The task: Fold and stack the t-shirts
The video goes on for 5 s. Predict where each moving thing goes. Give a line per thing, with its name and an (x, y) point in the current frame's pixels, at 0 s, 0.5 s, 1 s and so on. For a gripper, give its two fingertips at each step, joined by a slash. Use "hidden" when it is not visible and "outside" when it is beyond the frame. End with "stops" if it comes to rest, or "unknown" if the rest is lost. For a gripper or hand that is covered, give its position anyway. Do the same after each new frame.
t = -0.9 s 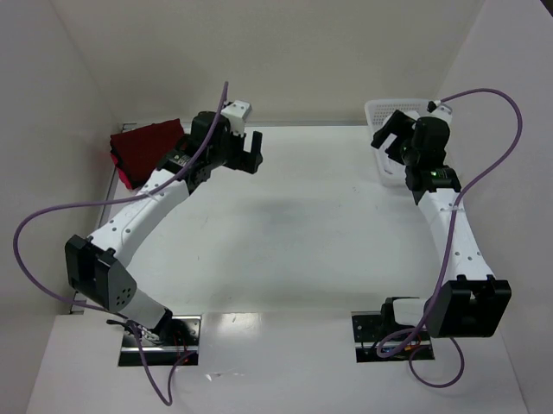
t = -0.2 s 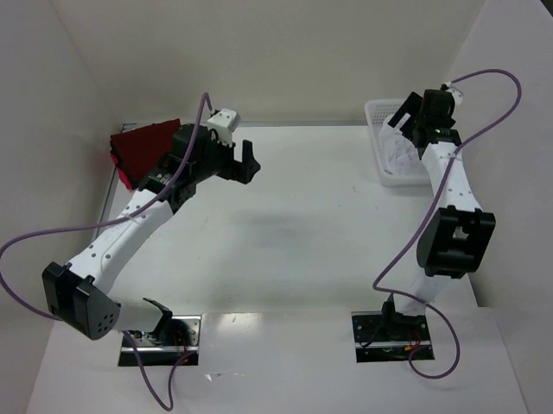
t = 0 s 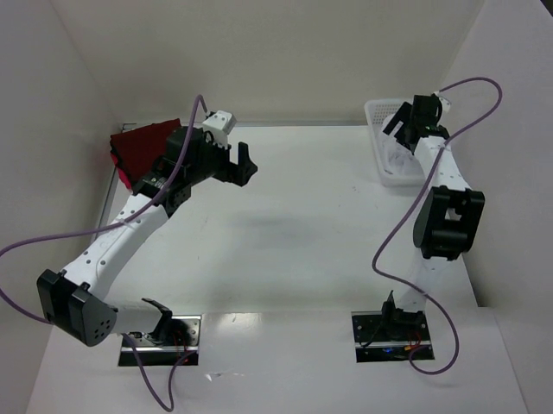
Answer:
white t-shirt: (406, 147) (406, 147) (404, 145) (356, 146) (313, 147) (276, 143) (262, 177) (269, 211) (273, 217) stops
robot's left gripper: (230, 157)/(256, 167) (225, 155)/(252, 163) (226, 158)/(253, 166) (278, 144)/(293, 162) (319, 168)/(319, 168) (245, 122)/(245, 122) (218, 152)/(218, 152) (231, 186)/(237, 189) (239, 205)/(252, 210) (241, 223)/(252, 227) (245, 223)/(256, 226)
robot's right gripper: (391, 133)/(414, 149) (384, 151)/(404, 163) (399, 148)/(399, 148) (394, 69)/(394, 69) (341, 106)/(341, 106) (333, 114)/(333, 114) (335, 125)/(335, 125) (330, 165)/(332, 166) (322, 177)/(334, 182) (318, 192)/(331, 197) (318, 191)/(331, 197)

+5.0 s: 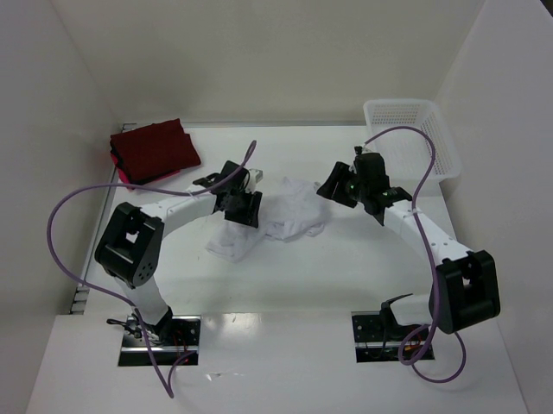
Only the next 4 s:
white t-shirt: (273, 217) (273, 217) (275, 214) (207, 150) (247, 172) (234, 163) (238, 173) (230, 165) (226, 169)
robot's left gripper: (244, 222)/(257, 226) (247, 228)/(253, 229) (252, 197)/(252, 197) (215, 97)/(215, 97) (222, 106)/(222, 106) (224, 107)/(224, 107) (228, 107)/(228, 107) (228, 106)/(228, 106) (223, 104)/(223, 104)
robot's right gripper: (318, 191)/(331, 196) (319, 190)/(332, 195) (319, 185)/(333, 190) (289, 169)/(308, 172) (262, 172)/(281, 170) (266, 190)/(290, 185) (254, 215)/(279, 208) (264, 207)/(265, 207) (262, 197)/(278, 193)

